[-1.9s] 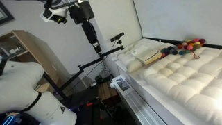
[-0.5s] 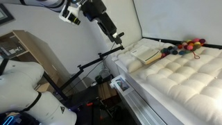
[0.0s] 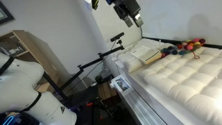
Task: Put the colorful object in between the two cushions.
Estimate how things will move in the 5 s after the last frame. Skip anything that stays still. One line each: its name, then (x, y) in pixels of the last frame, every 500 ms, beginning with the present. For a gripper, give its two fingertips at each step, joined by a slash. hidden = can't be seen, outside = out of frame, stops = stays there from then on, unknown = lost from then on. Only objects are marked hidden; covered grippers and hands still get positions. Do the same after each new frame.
gripper: (141, 25)/(132, 26) (162, 25)/(150, 24) (187, 40)/(173, 37) (197, 49)/(184, 45) (198, 48)/(184, 45) (197, 45)/(178, 49) (202, 42)/(179, 47) (201, 43)/(178, 47) (195, 45)/(173, 49) (200, 41)/(179, 46) (205, 47)/(182, 50)

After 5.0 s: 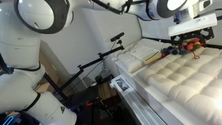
gripper: (205, 47)/(182, 50) (206, 46)/(184, 52) (202, 49)/(183, 54) (204, 50)/(185, 55) (205, 47)/(185, 53) (194, 45)/(177, 50) (197, 46)/(179, 51) (194, 51)/(186, 53) (191, 51)/(191, 51) (185, 35)/(185, 35) (173, 24)/(173, 24)

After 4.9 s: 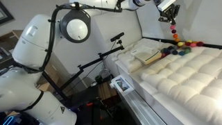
colorful felt ball garland: (181, 45) (176, 43) (172, 40) (167, 36) (163, 35) (159, 35) (158, 35) (155, 35) (156, 35) (155, 34) (150, 34)
gripper: (175, 24)/(175, 24) (159, 23)/(159, 23) (153, 8)/(153, 9) outside outside outside outside outside outside outside outside

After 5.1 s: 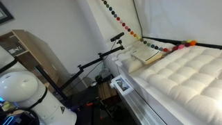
colorful felt ball garland: (148, 33) (141, 34) (140, 37) (141, 39) (153, 49) stops

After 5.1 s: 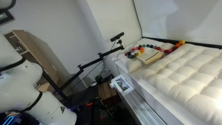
gripper: outside outside outside/(160, 5) outside/(161, 12) (186, 26)/(167, 35) (182, 42)/(166, 50) (176, 52)/(163, 58) (166, 55)/(158, 60) (164, 56)/(157, 62) (163, 56)/(157, 62) (162, 54)/(155, 60)

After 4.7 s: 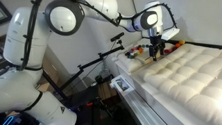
gripper: (162, 55)/(156, 61) (165, 54)/(158, 60) (181, 57)/(172, 63) (182, 57)/(173, 63) (174, 58)/(166, 63) (174, 58)/(166, 62) (185, 58)/(175, 63) (194, 61)/(182, 67) (193, 63)/(181, 68) (200, 68)/(186, 73) outside/(203, 72)

